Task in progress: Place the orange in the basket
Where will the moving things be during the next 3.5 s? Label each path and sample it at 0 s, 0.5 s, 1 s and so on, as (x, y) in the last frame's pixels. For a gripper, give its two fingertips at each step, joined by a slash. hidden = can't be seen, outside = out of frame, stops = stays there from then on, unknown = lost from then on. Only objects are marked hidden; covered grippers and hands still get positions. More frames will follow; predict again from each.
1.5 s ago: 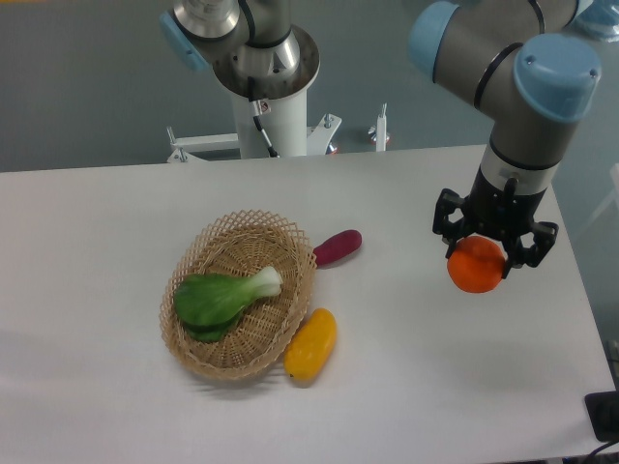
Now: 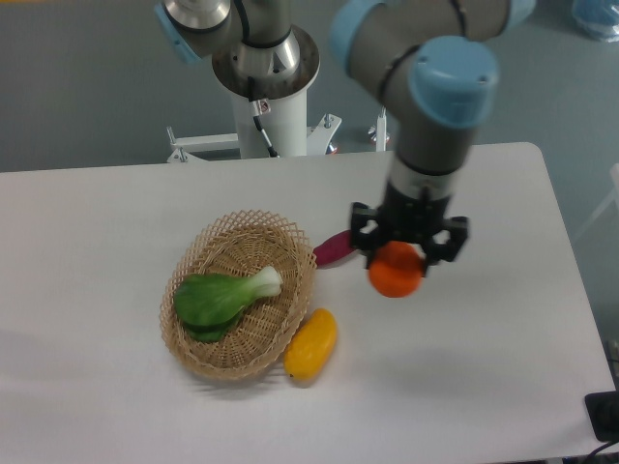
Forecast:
orange: (396, 270) (277, 304) (230, 333) (222, 342) stops
gripper: (421, 273)/(380, 268) (300, 284)/(261, 283) (245, 331)/(208, 329) (240, 338)/(206, 335) (243, 340)/(201, 336) (250, 336)/(195, 331) (259, 334)/(202, 328) (317, 324)/(257, 313)

